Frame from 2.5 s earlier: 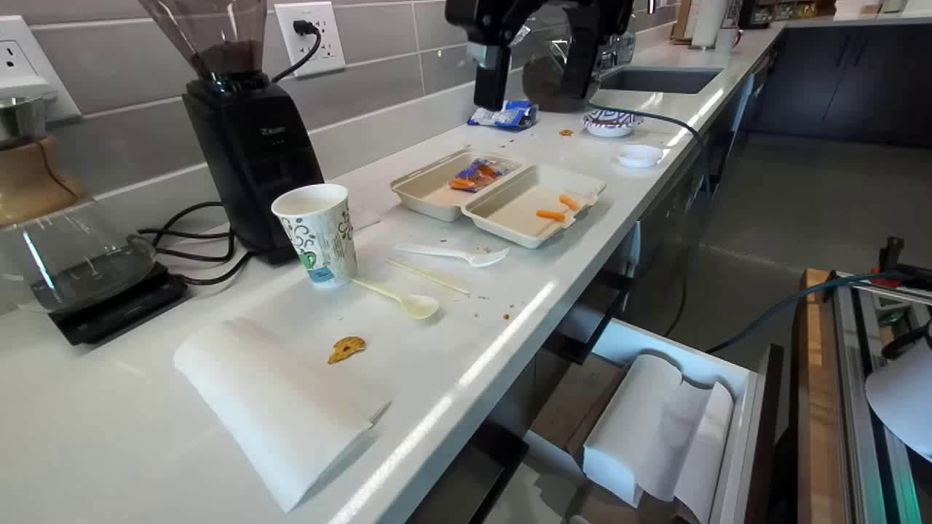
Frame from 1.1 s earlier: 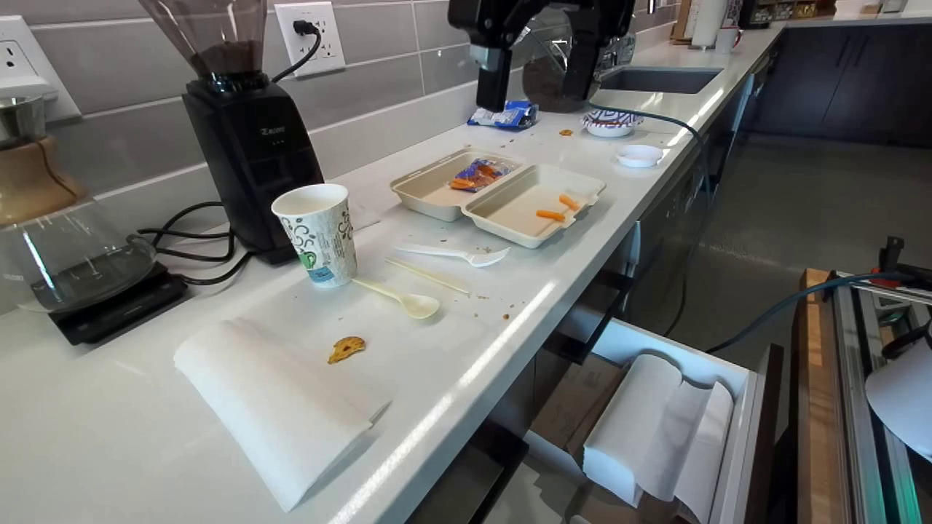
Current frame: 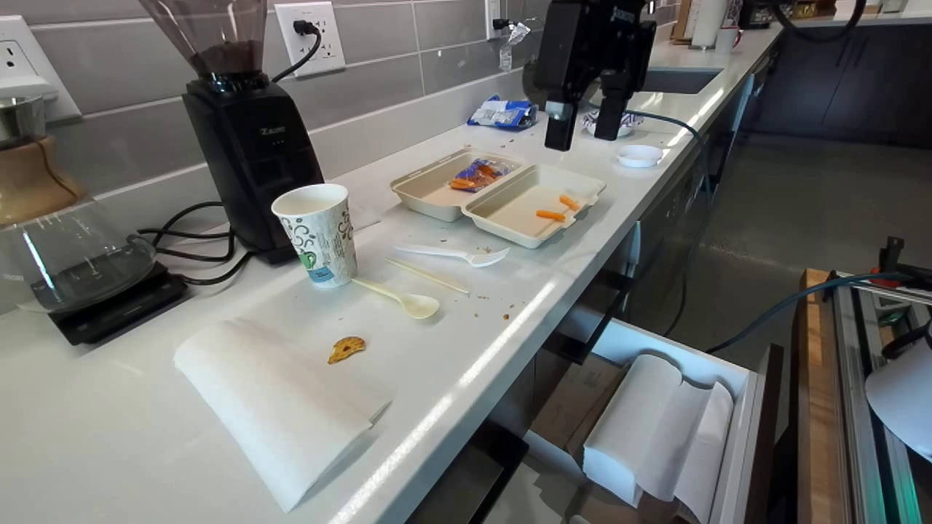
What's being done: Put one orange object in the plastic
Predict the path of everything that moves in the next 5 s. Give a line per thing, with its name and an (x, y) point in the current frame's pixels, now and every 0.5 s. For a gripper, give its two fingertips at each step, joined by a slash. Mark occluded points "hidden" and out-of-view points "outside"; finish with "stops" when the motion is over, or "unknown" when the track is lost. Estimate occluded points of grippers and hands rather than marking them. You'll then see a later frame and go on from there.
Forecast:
gripper: (603, 138)/(559, 149) (603, 143)/(561, 155) (604, 139)/(561, 153) (594, 109)/(563, 138) (565, 119)/(540, 148) (564, 128)/(540, 156) (564, 157)/(548, 186) (565, 186)/(552, 215) (566, 191)/(552, 220) (556, 187)/(541, 214) (550, 194)/(537, 219)

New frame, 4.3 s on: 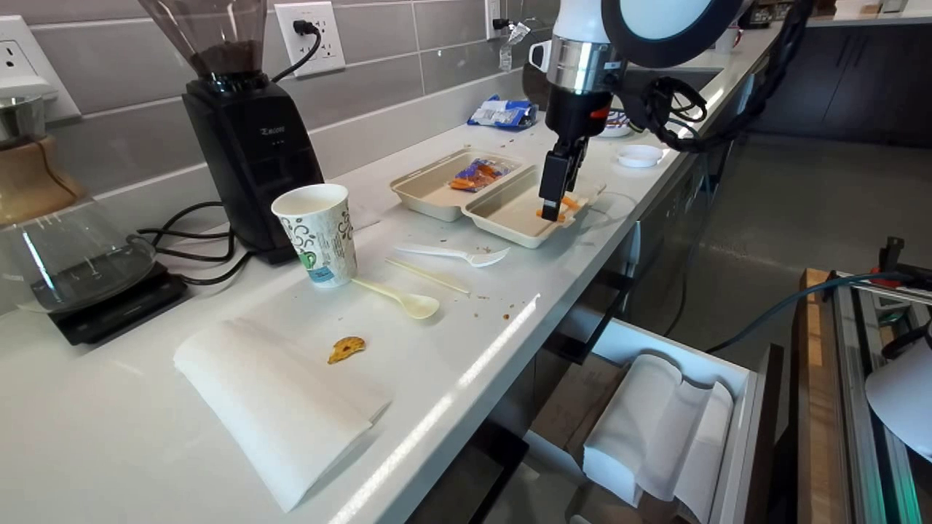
orange baby carrot: (550, 215) (550, 215) (550, 215) (550, 215) (550, 215) (550, 215) (547, 204) (542, 173) (543, 141) (544, 148) (534, 147)
gripper: (564, 190)/(550, 218) (552, 188)/(536, 215) (548, 200)/(537, 220) (543, 201)/(532, 220) (545, 205)/(536, 220) (545, 209)/(541, 217) (544, 211)/(542, 214) (531, 156)/(530, 160) (535, 136)/(533, 139) (539, 148)/(537, 151) (527, 143)/(525, 145)

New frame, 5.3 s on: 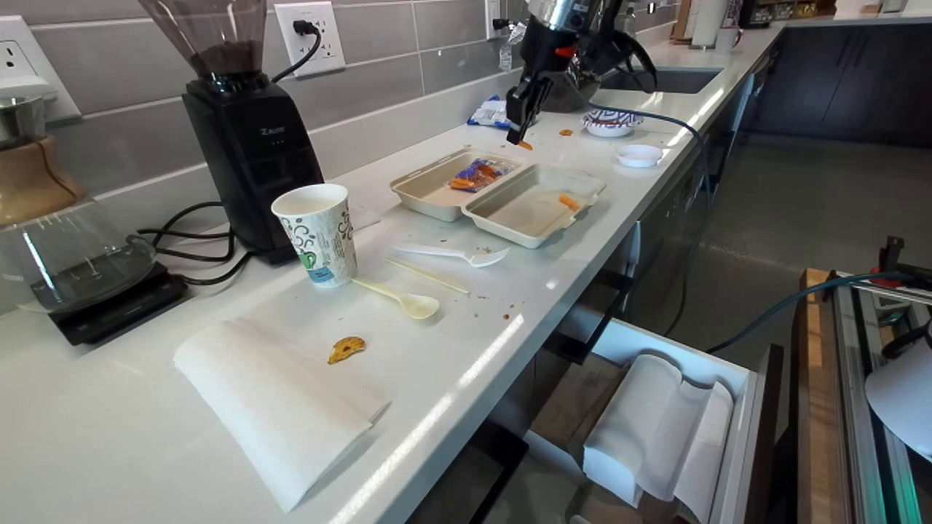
orange baby carrot: (521, 144) (510, 154) (498, 165) (486, 169) (483, 166) (498, 166) (521, 164) (524, 161) (518, 160) (511, 159) (498, 163)
gripper: (516, 140)/(513, 142) (496, 142)/(493, 144) (496, 164)/(494, 165) (478, 165)/(475, 167) (475, 162)/(472, 164) (493, 162)/(491, 164) (519, 162)/(517, 164) (520, 156)/(517, 158) (515, 156)/(513, 157) (508, 156)/(505, 157) (491, 160)/(489, 161)

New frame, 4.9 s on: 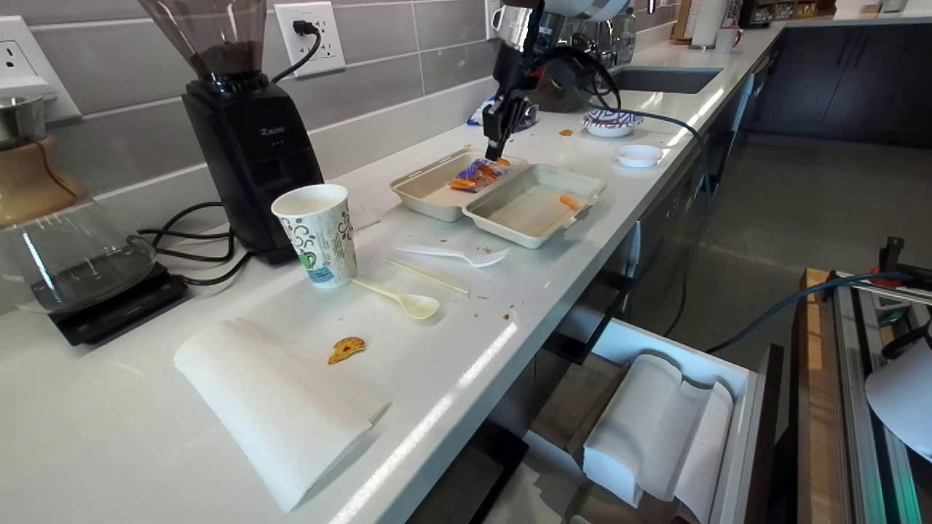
orange baby carrot: (501, 160) (489, 170) (491, 170) (495, 170) (494, 171) (485, 173) (472, 173) stops
gripper: (495, 158)/(492, 159) (483, 168)/(481, 170) (489, 168)/(486, 169) (491, 166)/(489, 168) (490, 167)/(488, 169) (479, 173)/(476, 174) (468, 169)/(465, 171) (470, 160)/(455, 171) (472, 147)/(450, 162) (467, 151)/(458, 156) (480, 145)/(478, 147)

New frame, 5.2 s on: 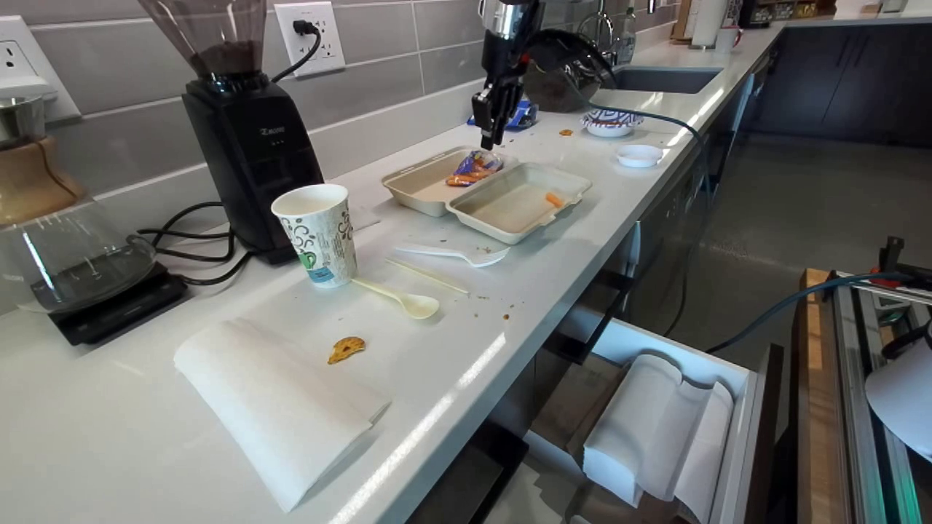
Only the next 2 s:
gripper: (495, 143)/(488, 148) (530, 130)/(510, 143) (552, 113)/(528, 128) (560, 90)/(537, 102) (568, 78)/(547, 87)

